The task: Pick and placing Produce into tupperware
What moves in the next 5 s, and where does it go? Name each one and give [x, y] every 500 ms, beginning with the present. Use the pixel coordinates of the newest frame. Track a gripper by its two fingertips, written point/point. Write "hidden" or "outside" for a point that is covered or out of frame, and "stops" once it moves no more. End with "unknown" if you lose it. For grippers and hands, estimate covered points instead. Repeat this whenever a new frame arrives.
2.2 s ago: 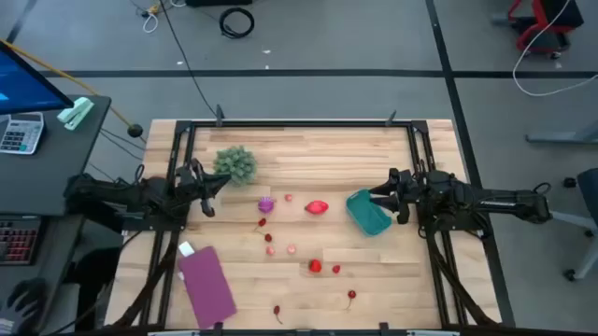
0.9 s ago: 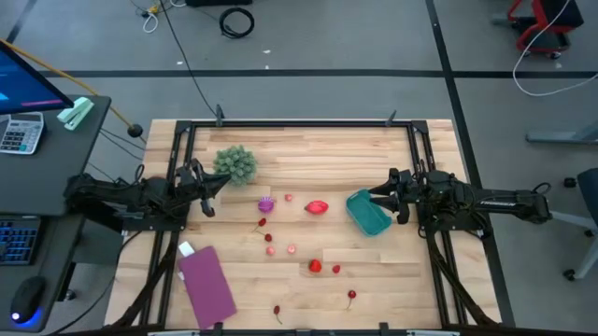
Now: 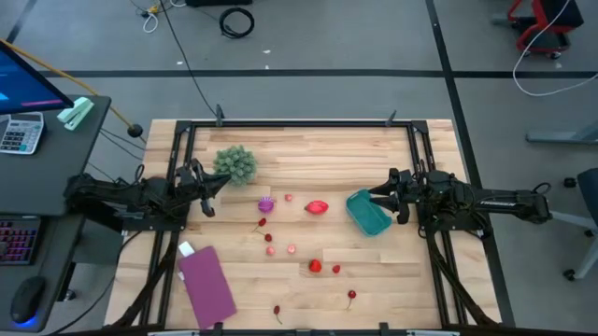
robot's left gripper: [230, 176]/[230, 177] [230, 176]/[230, 177] [230, 176]/[231, 177] [230, 176]/[230, 177] [229, 175]/[230, 176] [226, 170]/[226, 171] [225, 167]/[227, 171] [225, 165]/[229, 175] [221, 159]/[227, 170] stops
robot's right gripper: [369, 200]/[368, 192] [369, 200]/[368, 192] [369, 200]/[368, 192] [369, 200]/[368, 192] [369, 200]/[368, 192] [369, 199]/[368, 191] [369, 187]/[370, 178] [377, 171]/[379, 161] [363, 186]/[366, 170] [334, 204]/[331, 186] [321, 215]/[315, 199]

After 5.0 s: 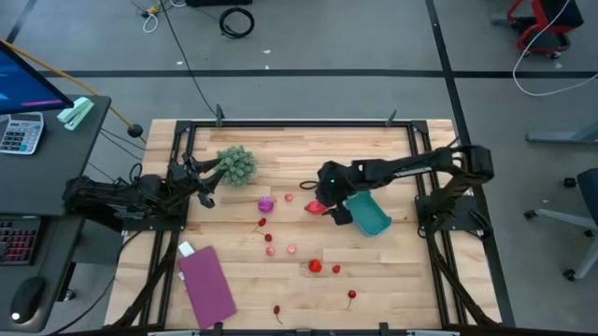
large red toy fruit: [317, 207] [316, 207] [320, 204] [346, 190] [356, 201] stops
robot's left gripper: [222, 160]/[226, 169] [222, 160]/[226, 169] [222, 160]/[226, 169] [222, 160]/[226, 169] [222, 160]/[226, 169] [222, 160]/[226, 169] [222, 160]/[226, 169] [220, 155]/[224, 163] [229, 146]/[235, 155] [234, 152]/[239, 160] [234, 154]/[238, 161]
robot's right gripper: [321, 215]/[315, 199] [319, 219]/[314, 202] [315, 211]/[313, 200] [351, 198]/[354, 184] [357, 212]/[359, 200] [359, 211]/[360, 196] [322, 203]/[320, 186] [312, 206]/[310, 189] [291, 206]/[290, 189] [284, 208]/[284, 193] [286, 202]/[287, 193]

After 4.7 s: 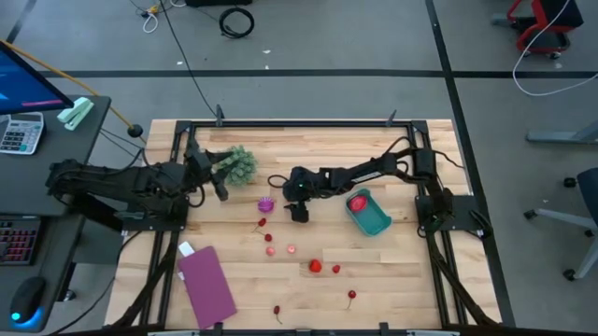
robot's right gripper: [285, 206]/[285, 191] [288, 199]/[289, 194] [314, 198]/[315, 194] [361, 211]/[364, 206] [365, 219]/[369, 211] [344, 217]/[346, 206] [342, 280]/[338, 267] [344, 303]/[340, 291] [351, 301]/[348, 289] [350, 296]/[348, 289] [342, 273]/[342, 269]

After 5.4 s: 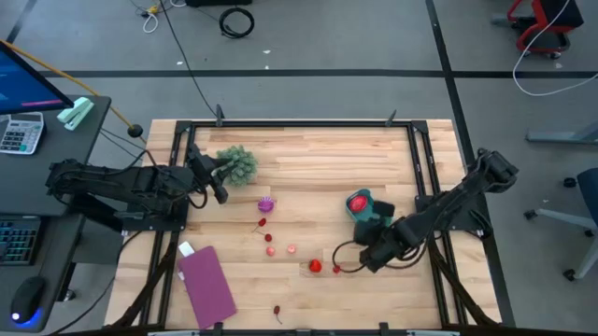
robot's right gripper: [361, 231]/[362, 227] [367, 217]/[370, 211] [367, 211]/[370, 203] [353, 210]/[358, 200] [334, 263]/[333, 251] [339, 273]/[338, 261] [337, 273]/[337, 262] [333, 277]/[332, 265] [338, 273]/[337, 264] [339, 273]/[339, 264] [346, 273]/[345, 261]

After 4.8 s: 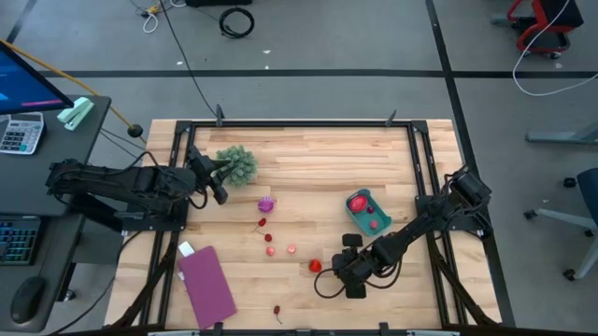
robot's left gripper: [231, 161]/[235, 166] [231, 161]/[235, 166] [231, 161]/[235, 166] [231, 161]/[235, 166] [231, 161]/[235, 166] [231, 161]/[235, 166] [231, 161]/[235, 166] [231, 161]/[235, 166] [233, 162]/[236, 167] [254, 200]/[255, 206] [261, 206]/[262, 215]
robot's right gripper: [342, 273]/[341, 264] [346, 268]/[346, 255] [345, 266]/[345, 254] [342, 259]/[342, 253] [335, 238]/[336, 231] [352, 214]/[356, 208] [369, 221]/[373, 216] [365, 225]/[370, 218] [356, 217]/[361, 207] [329, 195]/[335, 184] [329, 196]/[335, 186]

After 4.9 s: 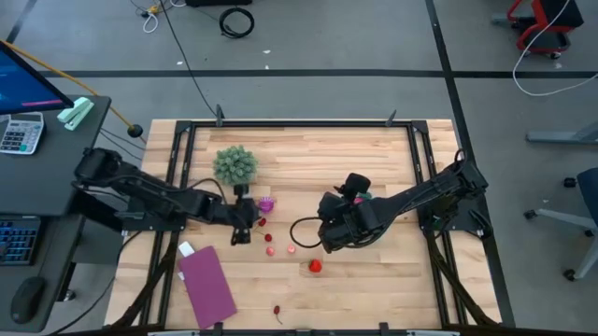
purple toy onion: [266, 204] [266, 204] [264, 204] [249, 211] [239, 222] hidden hidden hidden hidden hidden hidden
robot's left gripper: [261, 209]/[262, 216] [262, 199]/[264, 215] [268, 199]/[269, 214] [270, 194]/[271, 209] [247, 199]/[250, 215] [242, 213]/[245, 229] [231, 213]/[238, 227] [226, 217]/[234, 231] [223, 216]/[231, 230] [227, 219]/[233, 230] [252, 215]/[256, 227]

